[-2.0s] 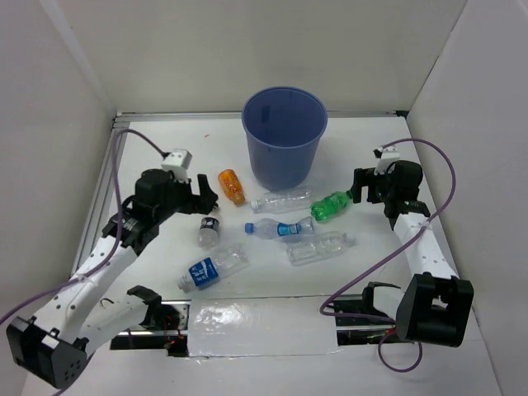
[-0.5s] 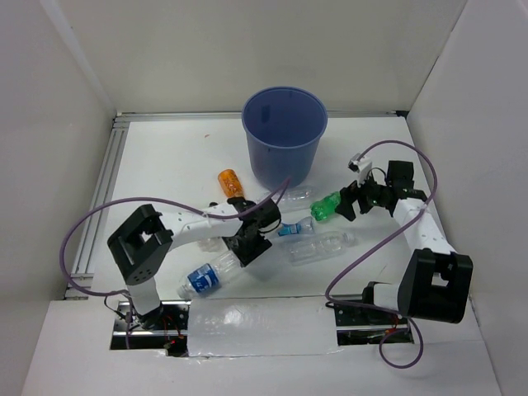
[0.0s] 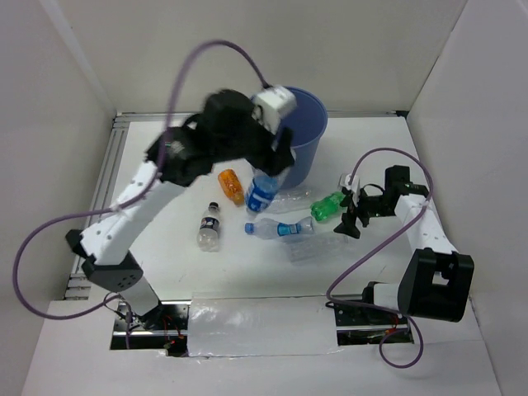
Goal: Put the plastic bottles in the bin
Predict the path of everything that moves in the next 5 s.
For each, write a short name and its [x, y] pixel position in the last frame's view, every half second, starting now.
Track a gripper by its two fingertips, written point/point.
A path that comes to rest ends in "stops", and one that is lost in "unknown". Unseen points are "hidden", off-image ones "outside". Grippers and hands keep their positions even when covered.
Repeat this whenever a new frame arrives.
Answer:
clear bottle with wide blue label: [266, 185] [271, 111] [281, 118] [283, 131] [268, 138] hidden hidden hidden hidden hidden hidden
wide clear unlabelled bottle: [320, 247] [320, 247] [321, 248] [318, 232] [307, 189] [294, 162] [282, 139] stops
small bottle with black cap and label: [210, 227] [210, 227] [210, 227] [210, 227] [210, 227] [212, 228] [217, 218] [262, 109] [286, 132] hidden hidden
green bottle: [332, 205] [332, 205] [332, 205] [332, 205] [332, 205] [332, 205] [332, 205] [332, 205] [332, 204] [340, 177] [348, 149]
left gripper: [288, 130]/[286, 165] [268, 69]/[251, 90] [264, 75]/[260, 99] [235, 110]/[244, 143] [229, 186]/[222, 214] [225, 208]/[211, 219] [226, 218]/[205, 217] [268, 112]/[253, 133] [293, 86]/[295, 118] [294, 148]/[289, 158] [294, 210]/[283, 197]
right gripper: [343, 201]/[337, 231] [333, 211]/[332, 241] [328, 223]/[328, 250] [327, 221]/[328, 242] [329, 176]/[329, 198] [321, 130]/[316, 156] [317, 96]/[306, 125] [347, 178]/[345, 206] [336, 201]/[341, 223] [345, 170]/[346, 193] [353, 140]/[350, 164]

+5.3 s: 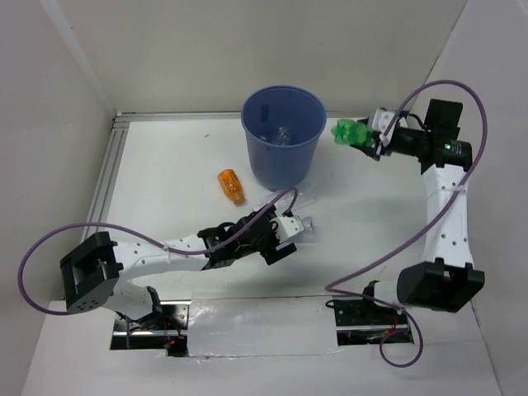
green bottle: [353, 133] [273, 124] [279, 139] [283, 139] [285, 139] [283, 139] [282, 138] [282, 138] [282, 138] hidden hidden
clear bottle with blue cap and label: [280, 229] [280, 229] [286, 229] [295, 150] [293, 110] [279, 123] [276, 122] [276, 124] [276, 126] [280, 130] [280, 130]
slim clear bottle with white cap: [285, 200] [284, 200] [285, 201] [285, 201] [285, 201] [282, 200] [277, 213] [273, 162] [273, 109] [281, 113] [282, 115]
small orange bottle: [232, 186] [232, 186] [232, 186] [232, 186] [232, 186] [232, 186] [232, 186] [232, 186] [232, 186] [234, 186] [238, 155]
left gripper: [295, 247]/[279, 221] [304, 253]/[286, 212] [304, 243]/[295, 220] [303, 165]/[291, 153] [305, 108]/[289, 119] [241, 134]/[234, 159] [211, 154]/[226, 181] [215, 153]/[232, 178] [221, 147]/[239, 172] [238, 173]/[226, 187] [244, 148]/[231, 164]
right gripper: [358, 121]/[353, 146] [282, 89]/[277, 118] [323, 110]/[318, 124] [334, 145]/[327, 162] [325, 179]/[319, 204] [299, 181]/[299, 202] [293, 194]/[298, 210] [295, 149]/[301, 168] [297, 104]/[298, 131] [348, 110]/[330, 139] [355, 166]/[345, 178]

